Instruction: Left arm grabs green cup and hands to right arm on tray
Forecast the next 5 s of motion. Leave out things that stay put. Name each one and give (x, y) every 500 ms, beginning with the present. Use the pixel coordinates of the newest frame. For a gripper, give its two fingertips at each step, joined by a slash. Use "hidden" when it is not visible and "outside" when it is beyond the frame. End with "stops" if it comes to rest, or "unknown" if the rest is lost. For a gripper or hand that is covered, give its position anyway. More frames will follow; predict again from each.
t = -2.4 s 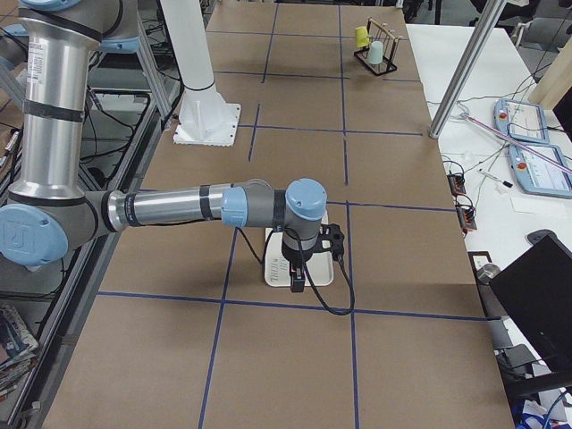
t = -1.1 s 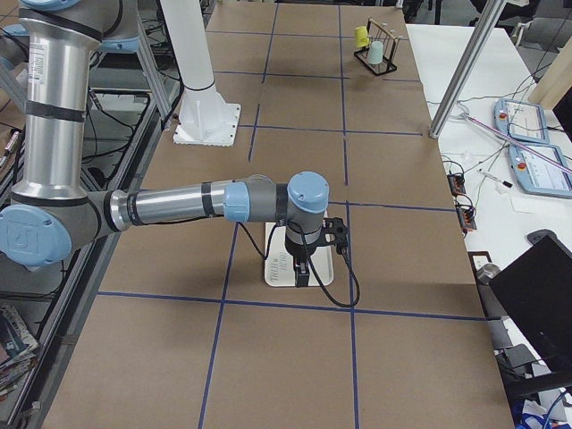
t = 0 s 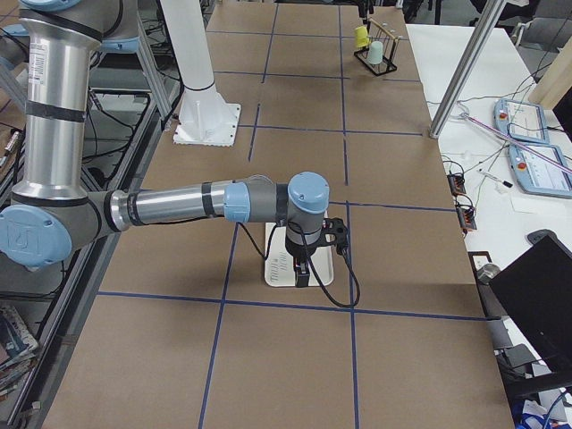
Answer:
pale green cup: (375, 53) (375, 53) (375, 53) (375, 53) (376, 50) (378, 42) (380, 34) (375, 36) (364, 47) (349, 63) (333, 80)
robot's left gripper: (371, 14)/(365, 23) (373, 33)/(367, 43) (376, 38)/(370, 48) (377, 43)/(370, 53) (376, 46)/(370, 55) (377, 46)/(372, 53) (381, 30)/(377, 37) (377, 20)/(373, 27) (357, 51)/(359, 54) (341, 68)/(345, 64) (328, 80)/(333, 75)
robot's right gripper: (295, 254)/(299, 283) (295, 255)/(299, 284) (295, 255)/(298, 285) (294, 256)/(298, 285) (294, 256)/(298, 285) (294, 256)/(298, 285) (294, 256)/(298, 285) (295, 252)/(299, 281) (306, 226)/(314, 255) (330, 176)/(336, 205) (340, 140)/(344, 168)

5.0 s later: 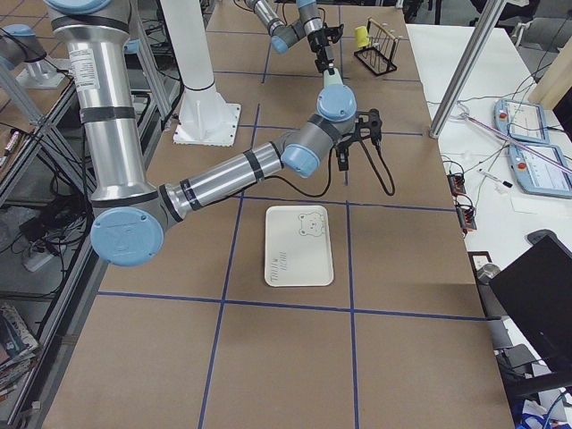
pale green cup: (333, 80) (325, 75) (317, 70) (307, 67) (297, 65) (290, 63) (287, 62) stops
robot's left gripper: (328, 81)/(332, 75) (322, 75)/(326, 66) (307, 71)/(311, 59) (296, 67)/(299, 53) (285, 70)/(289, 56) stops
robot's right gripper: (340, 139)/(343, 167) (323, 109)/(324, 136) (307, 75)/(307, 101) (292, 57)/(291, 82) (291, 48)/(290, 73) (293, 48)/(292, 73) (293, 43)/(292, 68) (292, 44)/(291, 67) (291, 48)/(290, 68) (290, 55)/(289, 62) (289, 58)/(289, 62)

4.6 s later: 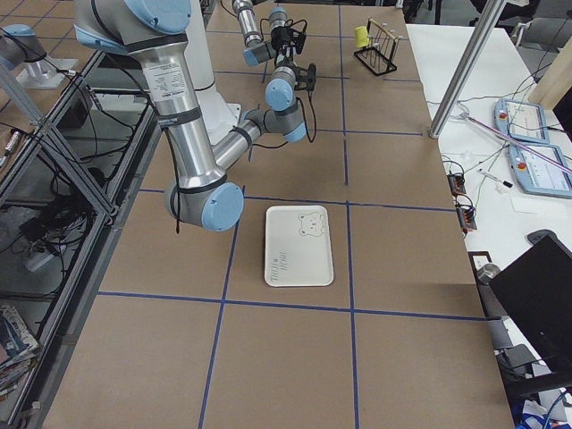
pale green cup: (286, 62) (285, 64) (293, 75) (307, 91) (316, 115) (316, 151) (312, 178) (307, 202) (301, 225) (299, 234) hidden
robot's left gripper: (281, 69)/(285, 55) (282, 70)/(287, 53) (290, 71)/(295, 51) (312, 75)/(318, 59) (333, 69)/(340, 64) (327, 59)/(329, 64) (316, 48)/(315, 56) (314, 46)/(312, 55) stops
robot's right gripper: (290, 56)/(289, 62) (288, 59)/(288, 61) (286, 58)/(286, 59) (299, 71)/(299, 72) (320, 105)/(320, 106) (319, 141)/(319, 141) (307, 192)/(307, 192) (299, 219)/(299, 220) (301, 219)/(302, 222) (302, 205)/(304, 222) (303, 217)/(311, 239)

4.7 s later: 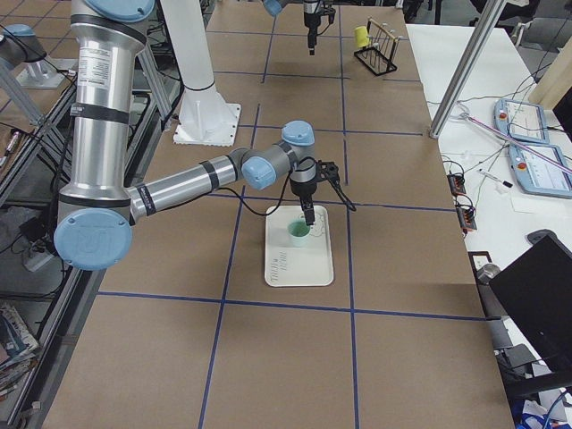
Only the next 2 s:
robot's left gripper: (314, 46)/(312, 55) (317, 28)/(312, 36) outside/(306, 3) outside outside
robot's right gripper: (304, 204)/(308, 224) (299, 235)/(308, 260) (290, 253)/(296, 282) (288, 256)/(292, 285) (288, 257)/(292, 286)

